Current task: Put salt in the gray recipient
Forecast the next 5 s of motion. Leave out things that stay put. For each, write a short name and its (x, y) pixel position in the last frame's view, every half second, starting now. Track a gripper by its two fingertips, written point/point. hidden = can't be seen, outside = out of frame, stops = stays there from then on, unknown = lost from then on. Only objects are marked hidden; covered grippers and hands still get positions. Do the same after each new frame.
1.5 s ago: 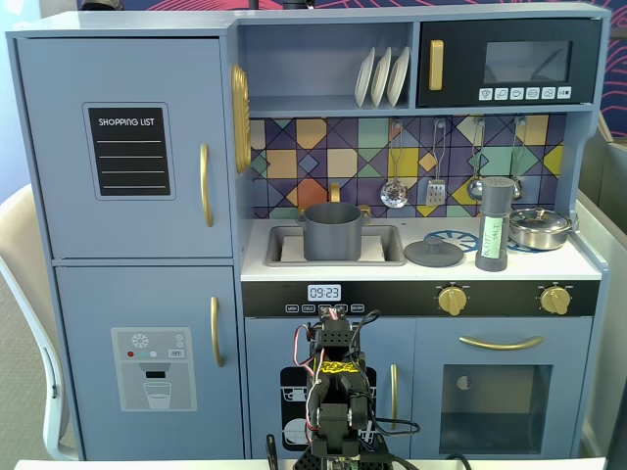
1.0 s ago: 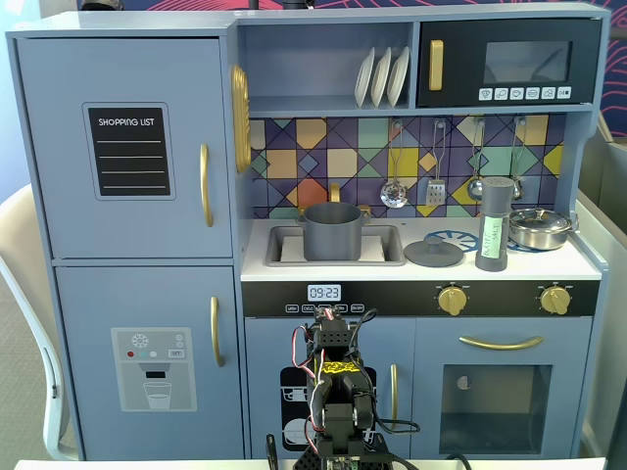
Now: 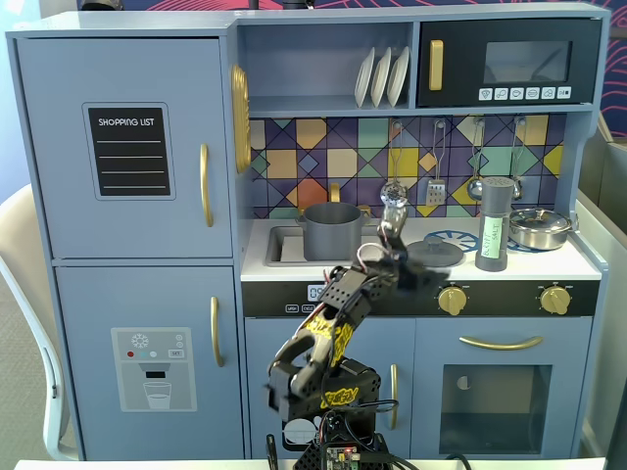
gray salt shaker with green label: (494, 224) (494, 224) (494, 224) (494, 224) (494, 224) (494, 224) (490, 221) (437, 168) (343, 155) (315, 152) (304, 150)
black robot gripper: (411, 271)/(448, 275) (437, 251)/(474, 254) (463, 231)/(499, 232) (480, 226)/(515, 227) (486, 221)/(520, 222) (487, 218)/(517, 218) (483, 214)/(514, 214) (428, 164)/(454, 172) (336, 143)/(351, 164) (316, 137)/(317, 161) (313, 135)/(301, 159)

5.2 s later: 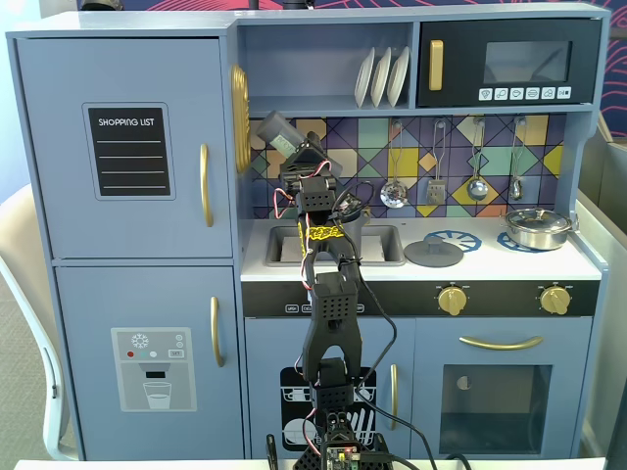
gray salt shaker with green label: (300, 150) (307, 159) (315, 168) (313, 167) (302, 159) (301, 162) (336, 169) (394, 181) (452, 192) (483, 205) (496, 219)
black robot gripper: (312, 134)/(294, 159) (320, 145)/(301, 168) (328, 154)/(308, 177) (326, 153)/(306, 176) (316, 145)/(295, 168) (314, 148)/(294, 170) (344, 158)/(335, 176) (396, 173)/(403, 183) (448, 187)/(471, 190) (476, 201)/(506, 201) (488, 213)/(518, 214)

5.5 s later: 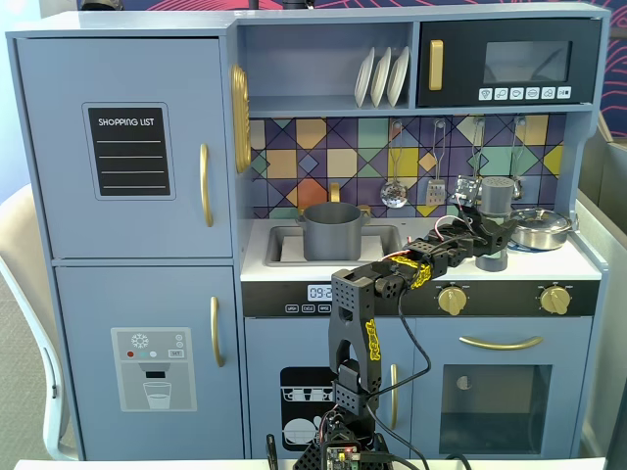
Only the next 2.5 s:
black robot gripper: (487, 219)/(517, 221) (488, 227)/(517, 231) (450, 249)/(478, 255) (383, 283)/(405, 287) (355, 318)/(369, 320) (332, 347)/(339, 347)

